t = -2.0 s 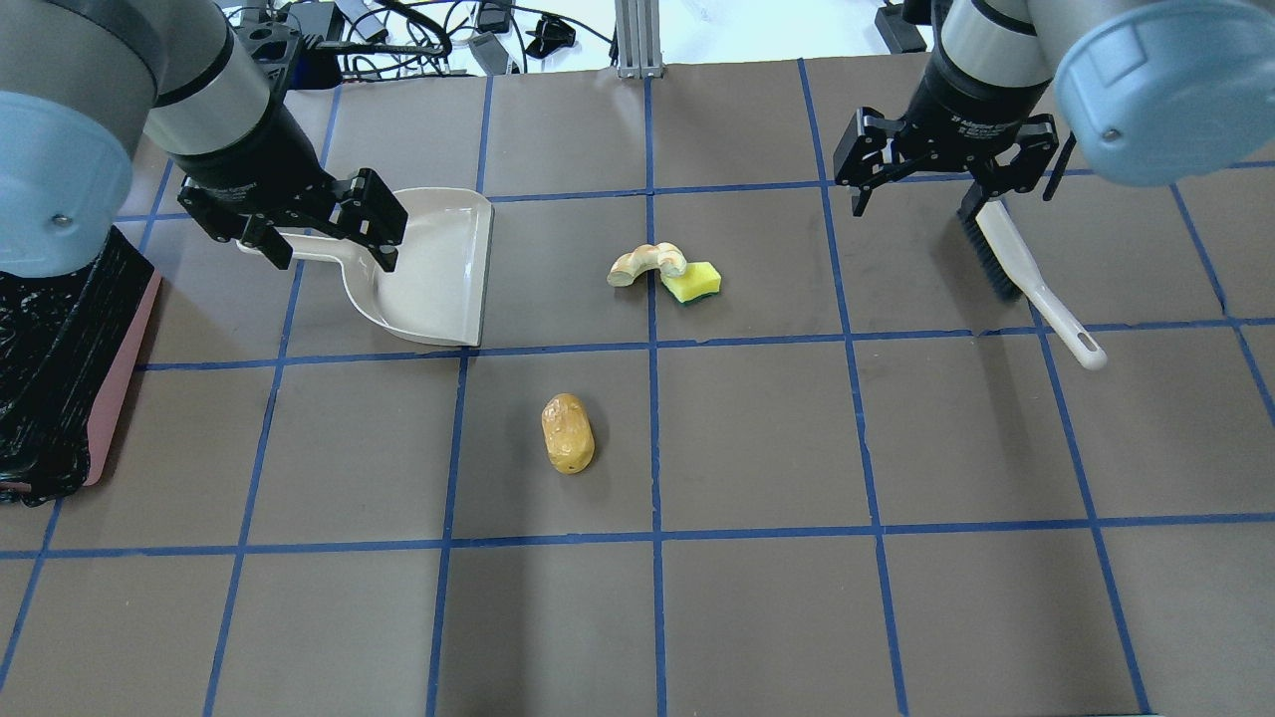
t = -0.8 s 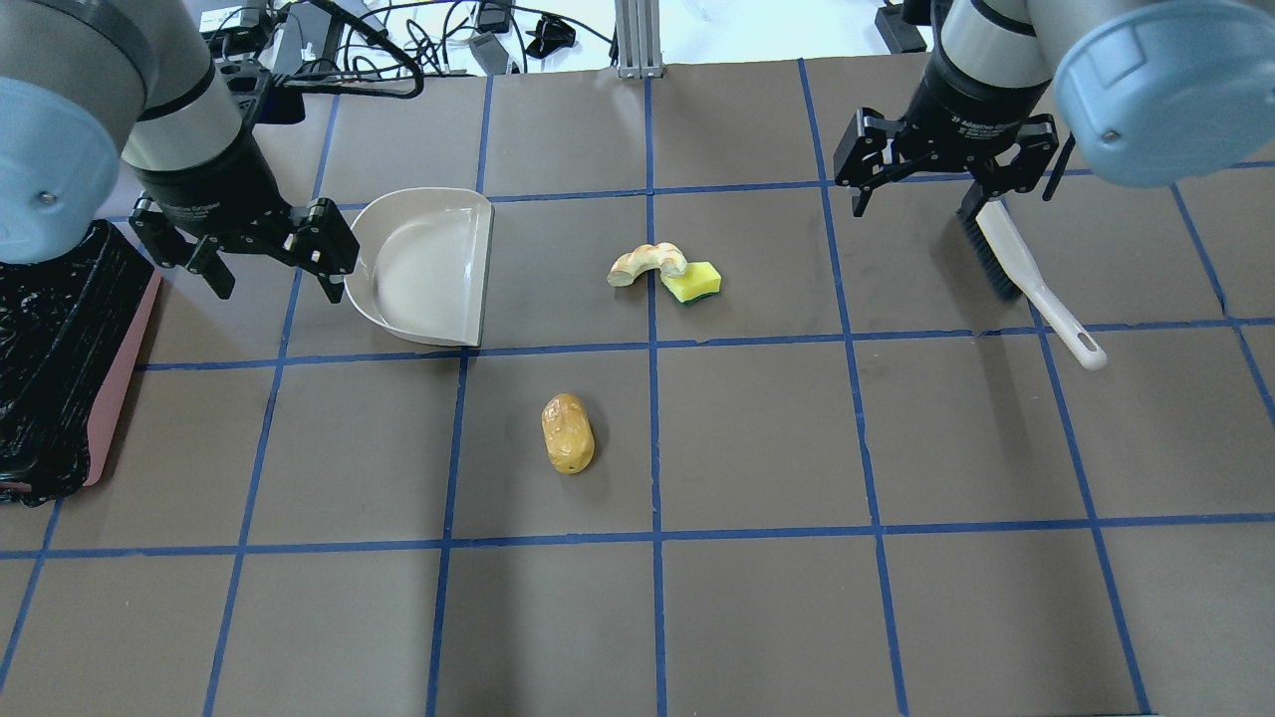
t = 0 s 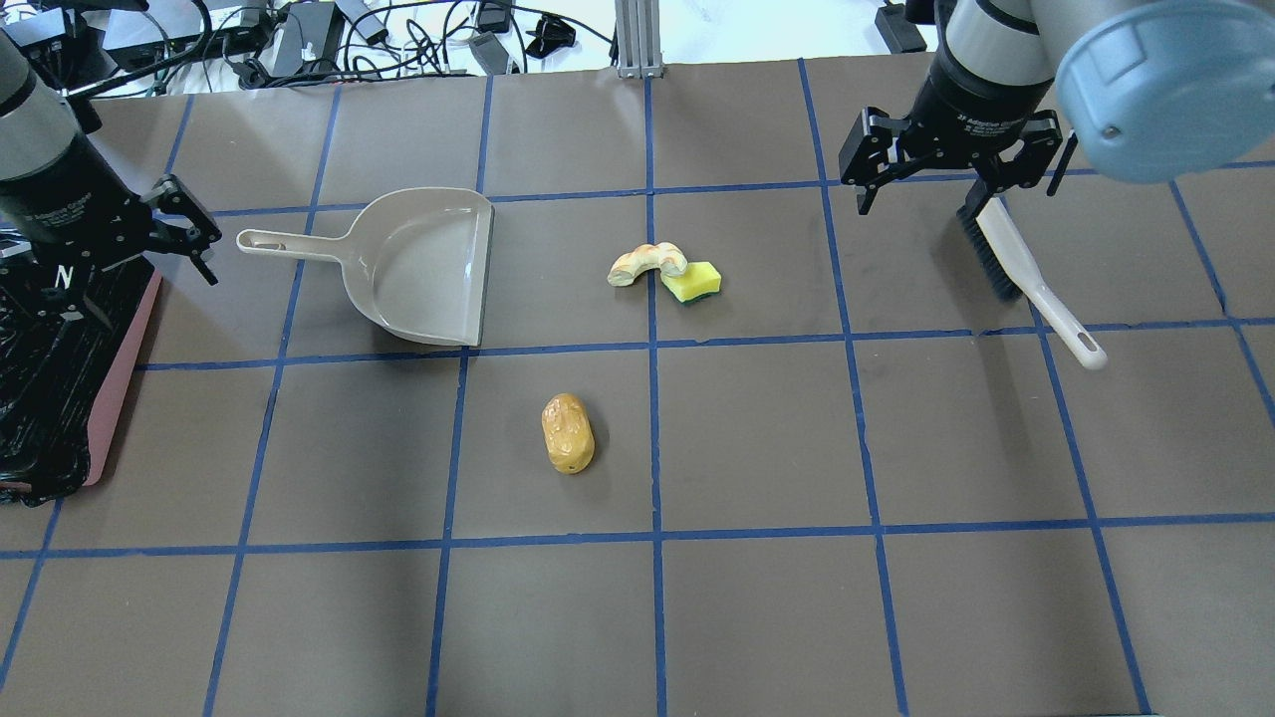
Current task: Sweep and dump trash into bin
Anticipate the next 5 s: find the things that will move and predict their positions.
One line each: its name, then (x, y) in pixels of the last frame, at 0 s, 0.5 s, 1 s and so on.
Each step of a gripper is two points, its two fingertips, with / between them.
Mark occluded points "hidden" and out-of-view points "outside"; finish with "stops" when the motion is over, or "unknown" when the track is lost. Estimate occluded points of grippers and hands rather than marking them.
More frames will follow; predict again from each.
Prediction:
robot's left gripper: (115, 328)/(211, 283) (156, 314)/(217, 251) (185, 253)/(223, 189) (226, 208)/(247, 148) (251, 213)/(265, 155) (254, 235)/(267, 180) (257, 258)/(273, 204) (259, 271)/(277, 220) (263, 278)/(280, 230) (273, 278)/(286, 240) (284, 261)/(289, 242)
robot's right gripper: (866, 207)/(965, 210) (919, 210)/(1016, 206) (990, 221)/(1076, 207) (1017, 286)/(1092, 267) (1034, 328)/(1104, 301) (1041, 325)/(1111, 297) (1033, 329)/(1105, 306) (1023, 335)/(1091, 313) (1029, 332)/(1087, 313) stops

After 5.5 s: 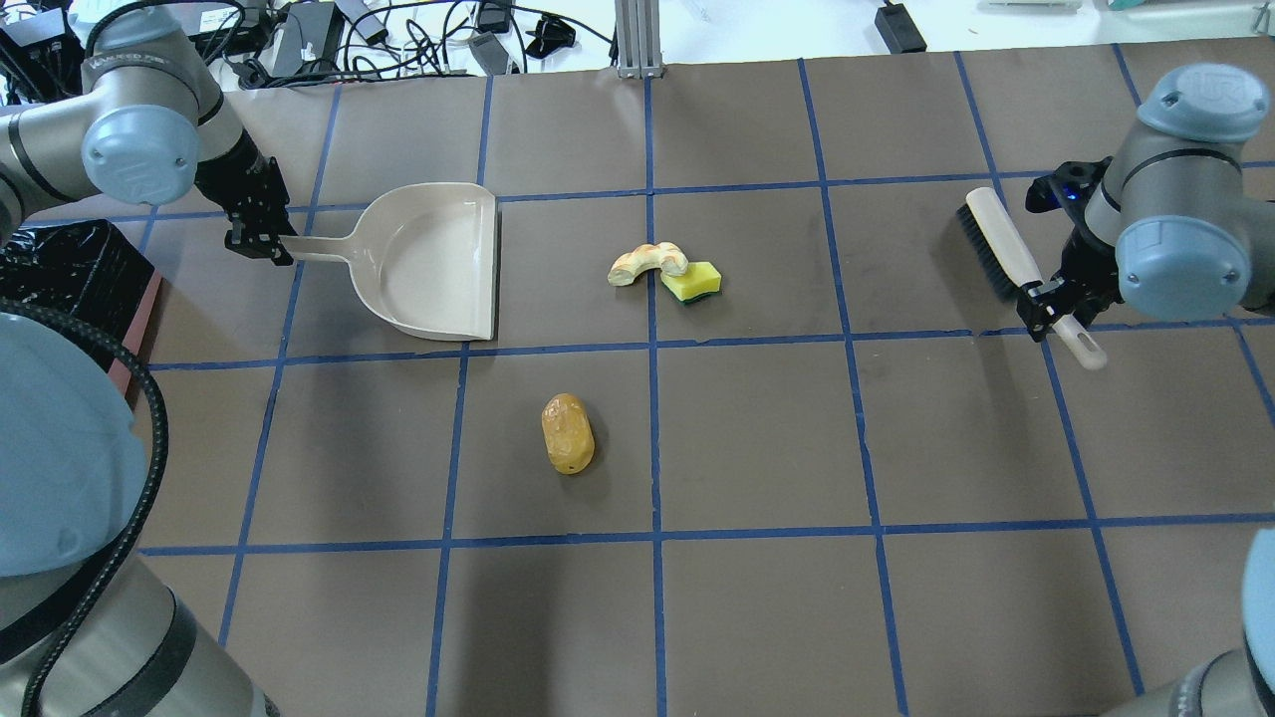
beige dustpan: (412, 259) (440, 256) (468, 254) (496, 251) (513, 254) (528, 257) (541, 260) (549, 260) stops
white hand brush with black bristles: (1020, 267) (1020, 268) (1020, 268) (1020, 269) (1019, 262) (1017, 255) (989, 238) (912, 216) (832, 221) (783, 235) (762, 252)
robot's left gripper: (287, 265)/(292, 245) (310, 236)/(315, 217) (345, 230)/(350, 211) (370, 232)/(376, 213) (389, 242)/(395, 223) (410, 238)/(416, 219) (424, 239)/(430, 220) (428, 240)/(434, 221) stops
robot's right gripper: (1034, 335)/(1079, 323) (1039, 334)/(1072, 325) (1038, 336)/(1072, 327) (1038, 338)/(1069, 329) (1042, 338)/(1065, 332) (1046, 332)/(1067, 326) (1018, 307)/(1039, 302) (926, 275)/(948, 272) (832, 278)/(853, 276) (781, 295)/(802, 294) (757, 314)/(779, 314)

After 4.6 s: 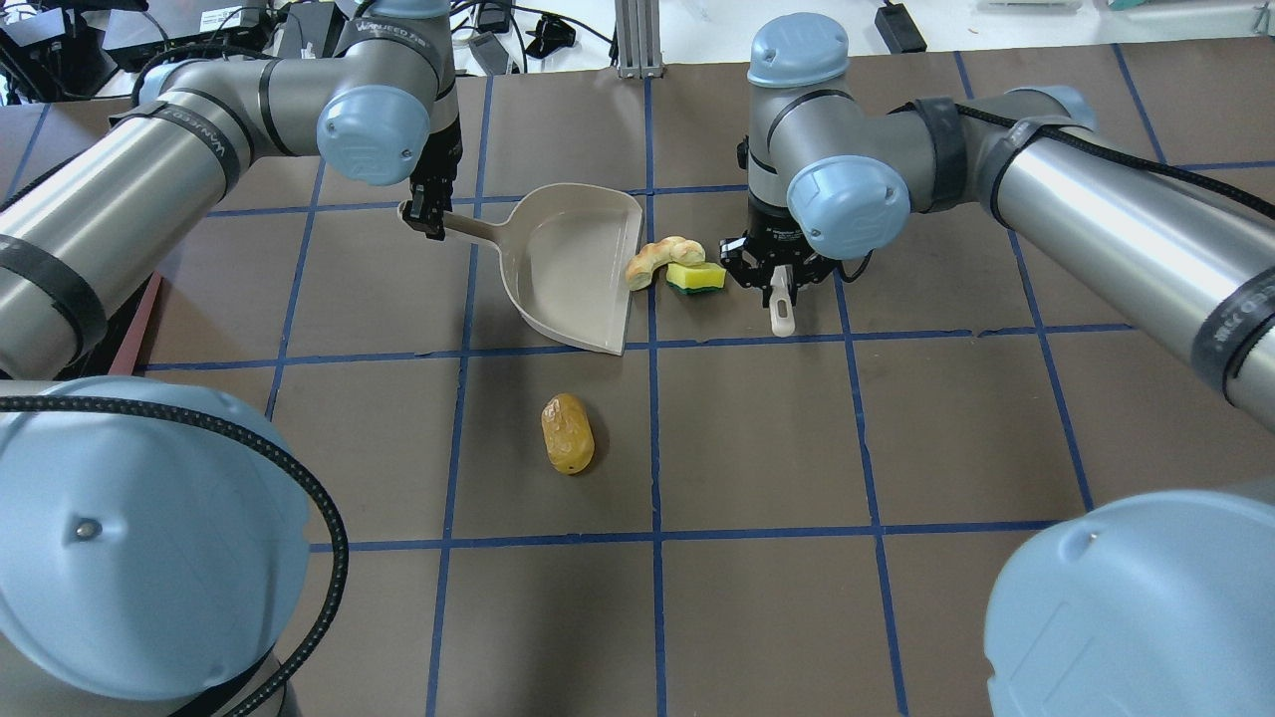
beige dustpan: (556, 261) (556, 261) (556, 261) (562, 261) (567, 261) (576, 262) (587, 264) (586, 263) (567, 250) (525, 233) (482, 253)
white hand brush with black bristles: (773, 241) (755, 255) (718, 267) (694, 273) (665, 278) (648, 271) (645, 251) (655, 238) (687, 225) (746, 205) (775, 225)
pale curved croissant: (663, 259) (663, 259) (658, 261) (634, 251) (614, 245) (604, 241) (599, 237) (591, 235) (573, 226) (534, 209) (493, 226)
yellow and green sponge: (695, 279) (690, 279) (678, 277) (647, 271) (624, 268) hidden hidden hidden (579, 254) (536, 239) (491, 258)
robot's left gripper: (437, 239)/(443, 220) (436, 238)/(442, 218) (436, 237)/(442, 218) (443, 236)/(449, 216) (447, 238)/(454, 219) (460, 237)/(466, 217) (477, 241)/(483, 221) (476, 258)/(481, 239) (445, 253)/(449, 234) (403, 233)/(408, 213) (332, 241)/(340, 219)
robot's right gripper: (771, 301)/(793, 300) (751, 317)/(772, 317) (710, 330)/(731, 330) (687, 333)/(708, 334) (653, 342)/(674, 344) (631, 338)/(652, 341) (628, 319)/(649, 321) (645, 301)/(666, 303) (679, 289)/(701, 289) (746, 268)/(768, 267) (803, 255)/(825, 254)

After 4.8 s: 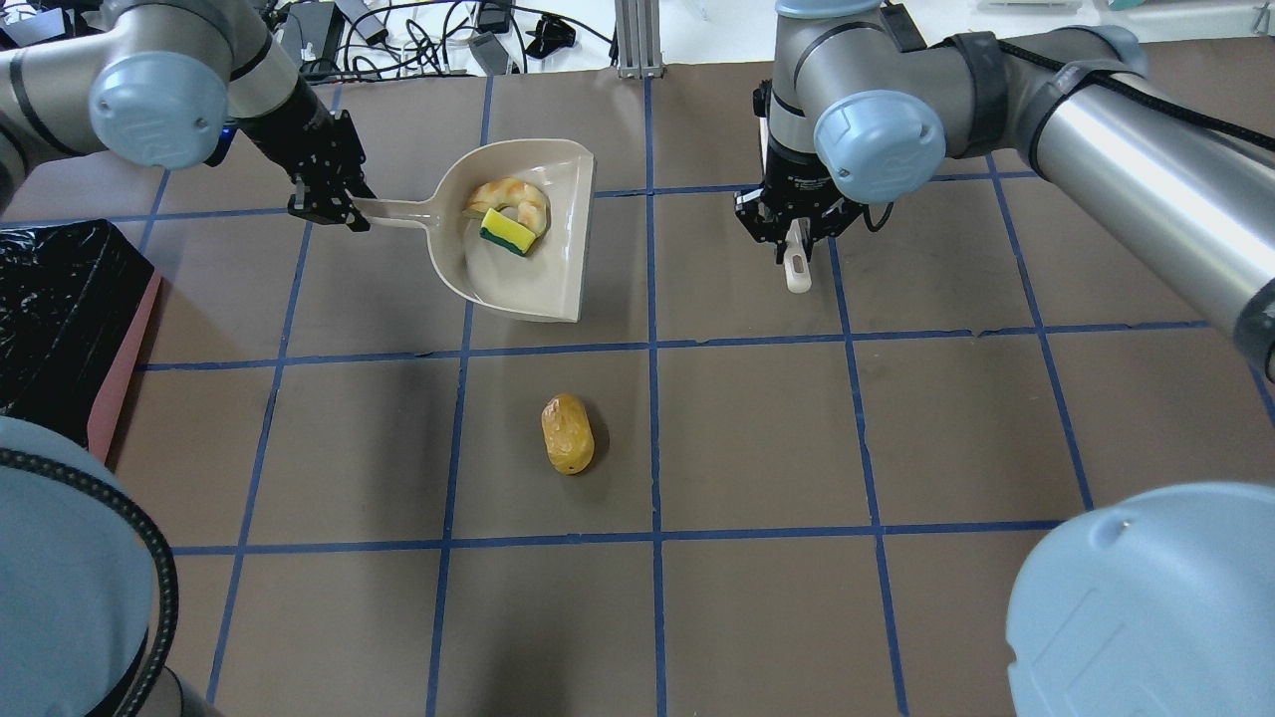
beige dustpan: (498, 227) (464, 280) (432, 332) (419, 378) (424, 404) (440, 407) (460, 402) (479, 396) (502, 393) (521, 395) (525, 394)
white hand brush with black bristles: (781, 195) (769, 256) (753, 318) (686, 380) (649, 423) (619, 450) (594, 466) (569, 482) (534, 466) (519, 444) (557, 422)
pale curved croissant: (508, 201) (476, 252) (446, 302) (430, 347) (432, 372) (447, 376) (464, 372) (481, 368) hidden hidden hidden
yellow and green sponge: (508, 233) (473, 285) (440, 336) (427, 380) (431, 407) (447, 412) (463, 407) (480, 402) hidden hidden hidden
robot's left gripper: (366, 231)/(372, 210) (306, 267)/(316, 244) (295, 324)/(305, 302) (279, 367)/(289, 344) (278, 401)/(287, 378) (308, 393)/(316, 369) (326, 391)/(333, 367) (342, 389)/(349, 365) (378, 383)/(385, 359) (407, 388)/(416, 365) (404, 390)/(413, 368)
robot's right gripper: (781, 259)/(803, 258) (810, 276)/(833, 275) (760, 376)/(783, 374) (672, 440)/(696, 440) (641, 490)/(665, 490) (611, 513)/(635, 514) (593, 529)/(617, 531) (543, 537)/(566, 542) (507, 518)/(530, 524) (484, 492)/(507, 499) (522, 477)/(545, 483)

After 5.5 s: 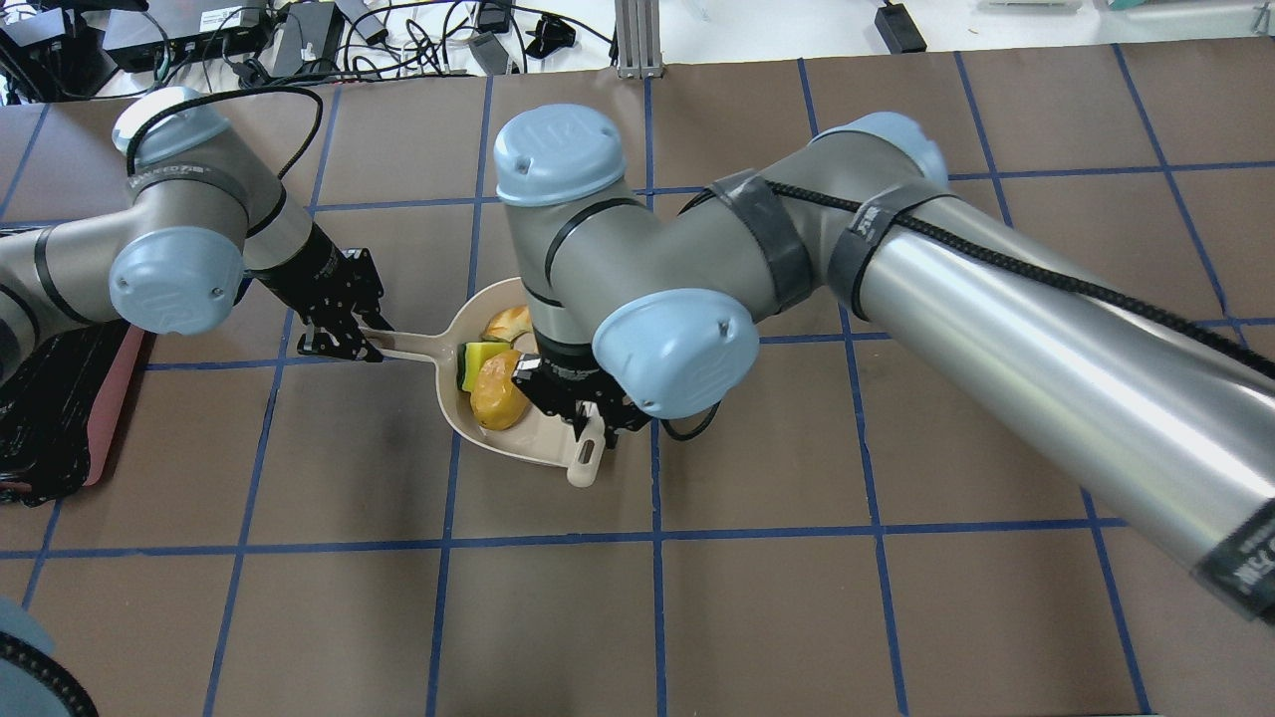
beige dustpan: (502, 368) (437, 334) (354, 303) (273, 275) (187, 261) (95, 227) (13, 227) (0, 249) (0, 263) hidden hidden
white hand brush with black bristles: (608, 376) (711, 294) (824, 230) (925, 200) (980, 202) (998, 216) (1000, 236) (1010, 241) stops
pale curved croissant: (522, 329) (459, 298) (376, 268) (299, 243) (212, 230) (125, 195) (26, 197) hidden hidden hidden (60, 323)
yellow and green sponge: (484, 364) (415, 335) (331, 307) (255, 283) (167, 269) (73, 233) hidden hidden hidden hidden hidden
yellow-brown potato: (502, 390) (432, 359) (348, 331) (273, 306) (183, 295) (89, 262) (12, 264) hidden hidden hidden hidden
robot's left gripper: (381, 363)/(390, 341) (308, 335)/(317, 312) (215, 312)/(225, 289) (140, 298)/(148, 275) (50, 292)/(59, 268) outside outside outside outside outside outside
robot's right gripper: (584, 440)/(609, 445) (702, 359)/(727, 359) (833, 292)/(858, 290) (932, 263)/(956, 261) (997, 264)/(1020, 262) (1008, 275)/(1030, 274) (1009, 292)/(1031, 291) (1026, 303)/(1048, 301) stops

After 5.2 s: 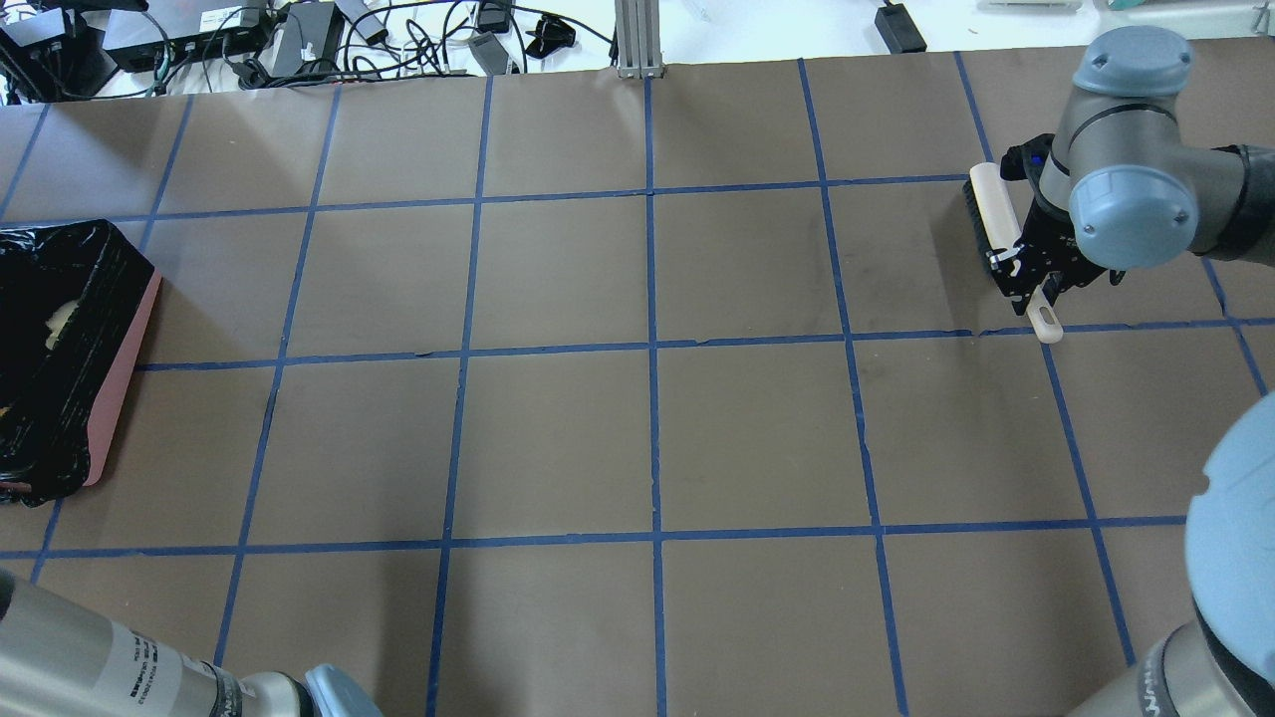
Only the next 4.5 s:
beige dustpan: hidden hidden hidden hidden hidden hidden (15, 190) (105, 116) (224, 77) (301, 123)
robot's left gripper: outside outside outside outside outside outside outside outside (71, 93)/(70, 67) (160, 135)/(164, 113)
robot's right gripper: (1020, 309)/(1042, 306) (1019, 304)/(1043, 302) (1015, 302)/(1047, 299) (1006, 252)/(1059, 247) (987, 188)/(1072, 179) (950, 180)/(1042, 169) (927, 180)/(1020, 169) (909, 197)/(1005, 190) (920, 202)/(1023, 196) (909, 202)/(1013, 198)

